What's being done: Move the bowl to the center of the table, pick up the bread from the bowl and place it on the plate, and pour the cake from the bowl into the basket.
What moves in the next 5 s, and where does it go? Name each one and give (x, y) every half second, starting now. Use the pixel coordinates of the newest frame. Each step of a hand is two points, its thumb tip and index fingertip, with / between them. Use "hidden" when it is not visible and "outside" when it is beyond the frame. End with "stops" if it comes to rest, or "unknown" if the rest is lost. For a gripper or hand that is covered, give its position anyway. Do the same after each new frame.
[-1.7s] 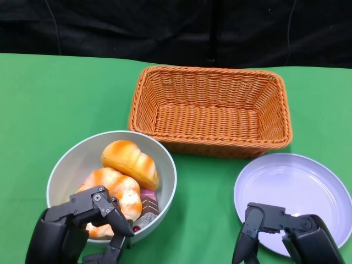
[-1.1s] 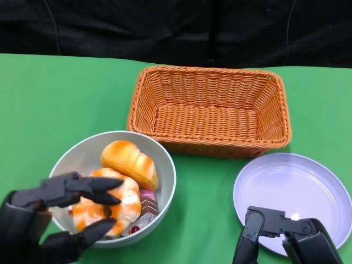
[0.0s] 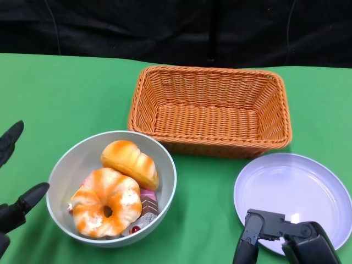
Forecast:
pale blue-green bowl: (112, 188) (112, 188) (121, 189) (143, 193) (164, 195) (182, 196) (194, 200) (192, 201) (194, 204) (197, 207) (199, 210)
orange and white ring bread: (107, 203) (107, 203) (115, 203) (140, 209) (164, 211) (182, 213) (196, 217) (193, 219) (192, 217) (192, 214) (191, 209)
golden ring bread: (130, 166) (130, 166) (137, 167) (157, 166) (174, 166) (189, 168) (197, 169) (194, 171) (197, 175) (203, 180) (207, 183)
yellow cake slice: (87, 205) (87, 205) (94, 204) (116, 213) (137, 217) (155, 220) (168, 224) (167, 229) (168, 231) (169, 233) (170, 235)
salmon-pink cake slice: (99, 187) (99, 187) (106, 184) (126, 192) (145, 196) (161, 198) (171, 202) (168, 206) (170, 209) (173, 211) (175, 213)
bright pink cake slice: (140, 197) (140, 197) (147, 198) (166, 200) (185, 200) (201, 202) (212, 203) hidden hidden hidden (213, 223)
chocolate cake slice: (141, 215) (141, 215) (150, 217) (174, 217) (197, 216) (215, 217) (225, 221) hidden hidden hidden (226, 240)
left black robot hand: (48, 185)/(22, 122) (53, 179)/(36, 151) (59, 163)/(58, 153) (76, 169)/(79, 163) (99, 177)/(102, 170) (120, 186)/(120, 174) (132, 195)/(131, 179) (132, 201)/(130, 177) (134, 203)/(131, 178) (135, 205)/(134, 180) (136, 206)/(136, 181)
right black robot hand: (257, 263)/(236, 263) (260, 263)/(239, 263) (261, 263)/(239, 263) (257, 263)/(238, 263) (232, 234)/(216, 194) (194, 233)/(183, 155) (191, 232)/(175, 160) (191, 231)/(172, 190) (194, 226)/(178, 203) (198, 219)/(187, 211) (202, 211)/(195, 216)

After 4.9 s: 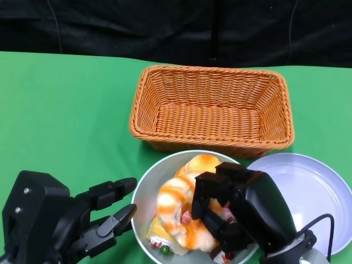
orange and white ring bread: (191, 211) (191, 202) (212, 181) (241, 149) (284, 133) (294, 165) (286, 200) (284, 208) stops
right black robot hand: (201, 213)/(195, 218) (202, 202)/(195, 210) (228, 184)/(219, 188) (257, 154)/(247, 158) (298, 139)/(285, 140) (305, 169)/(292, 166) (301, 194)/(286, 173) (286, 192)/(286, 138) (240, 190)/(240, 121) (210, 201)/(200, 135) (201, 205)/(186, 148)

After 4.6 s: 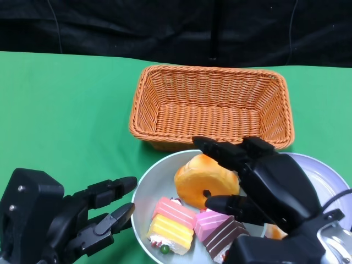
golden ring bread: (207, 183) (207, 184) (207, 192) (207, 199) (206, 206) (206, 205) (206, 205) (202, 203) (203, 184) (229, 164) (261, 158)
left black robot hand: (134, 204)/(137, 180) (136, 206)/(138, 181) (136, 207)/(139, 182) (137, 208)/(139, 183) (138, 209)/(140, 184) (138, 209)/(140, 183) (138, 209)/(140, 183) (139, 208)/(141, 183) (139, 208)/(141, 183) (133, 202)/(135, 177) (129, 198)/(131, 174)
right black robot hand: (205, 203)/(193, 139) (200, 205)/(185, 151) (204, 200)/(190, 169) (207, 195)/(196, 187) (210, 196)/(199, 200) (207, 221)/(189, 193) (203, 246)/(180, 186) (189, 221)/(172, 193) (194, 208)/(182, 195) (223, 191)/(211, 176) (253, 183)/(242, 168)

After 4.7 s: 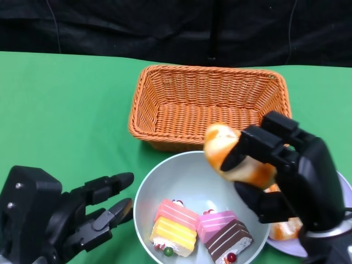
pale blue-green bowl: (202, 212) (202, 212) (202, 212) (202, 212) (202, 212) (202, 212) (202, 212) (202, 212) (202, 212) (198, 212) (193, 209)
golden ring bread: (240, 156) (276, 159) (312, 162) (320, 168) (320, 175) (321, 183) stops
bright pink cake slice: (216, 225) (216, 225) (216, 225) (216, 225) (216, 225) (216, 225) (216, 225) (216, 225) (216, 225) (215, 224) (211, 217)
chocolate cake slice: (229, 242) (229, 242) (229, 242) (229, 242) (229, 242) (229, 242) (229, 242) (229, 242) (228, 242) (227, 241) (225, 234)
left black robot hand: (131, 200)/(133, 175) (128, 197)/(129, 172) (124, 195)/(125, 169) (124, 195)/(125, 169) (124, 196)/(125, 169) (125, 196)/(126, 170) (122, 221)/(138, 171) (122, 241)/(155, 187) (126, 252)/(171, 221) (134, 258)/(163, 241) (142, 262)/(161, 256)
right black robot hand: (235, 184)/(222, 169) (266, 182)/(254, 167) (296, 180)/(287, 164) (297, 184)/(291, 154) (289, 190)/(289, 142) (282, 195)/(287, 129) (273, 201)/(284, 131) (268, 206)/(283, 136) (271, 208)/(285, 143) (271, 206)/(288, 141) (273, 204)/(291, 140)

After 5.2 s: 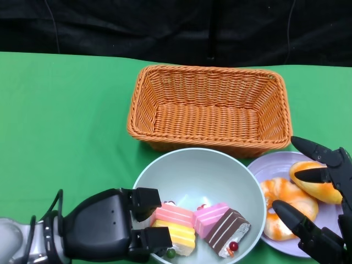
pale blue-green bowl: (199, 208) (192, 205) (193, 171) (202, 131) (220, 96) (219, 81) (211, 78) (202, 78) (199, 73) (206, 78) (214, 95)
yellow cake slice: (173, 238) (170, 239) (173, 203) hidden hidden hidden hidden hidden hidden hidden hidden
salmon-pink cake slice: (172, 216) (168, 216) (171, 187) hidden hidden hidden hidden hidden hidden hidden hidden
bright pink cake slice: (212, 219) (208, 217) (209, 181) (217, 140) hidden hidden hidden hidden hidden hidden hidden
chocolate cake slice: (227, 233) (227, 225) (233, 180) (247, 126) hidden hidden hidden hidden hidden hidden hidden
left black robot hand: (146, 260)/(164, 252) (143, 257)/(156, 246) (148, 226)/(159, 204) (162, 188)/(169, 153) (191, 138)/(185, 98) (197, 105)/(183, 75) (178, 96)/(170, 71) (154, 93)/(157, 71) (148, 91)/(153, 69) (160, 101)/(160, 73) (175, 123)/(174, 88)
right black robot hand: (273, 202)/(291, 138) (271, 202)/(288, 140) (270, 210)/(281, 160) (268, 219)/(267, 188) (282, 232)/(259, 229) (288, 237)/(261, 238) (288, 240)/(261, 240) (288, 243)/(260, 243) (286, 244)/(259, 245) stops

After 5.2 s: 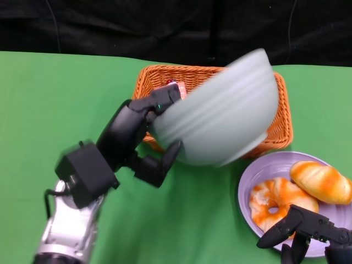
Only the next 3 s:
pale blue-green bowl: (215, 112) (203, 138) (182, 164) (160, 186) (143, 204) stops
left black robot hand: (180, 141)/(184, 104) (167, 189)/(185, 171) (145, 223)/(161, 213) (133, 245)/(153, 237) (126, 263)/(152, 247) (137, 262)/(176, 203) (150, 232)/(173, 174)
right black robot hand: (284, 244)/(257, 245) (283, 244)/(256, 245) (284, 243)/(257, 244) (286, 241)/(258, 242) (286, 239)/(258, 241) (282, 238)/(255, 242) (272, 232)/(246, 238)

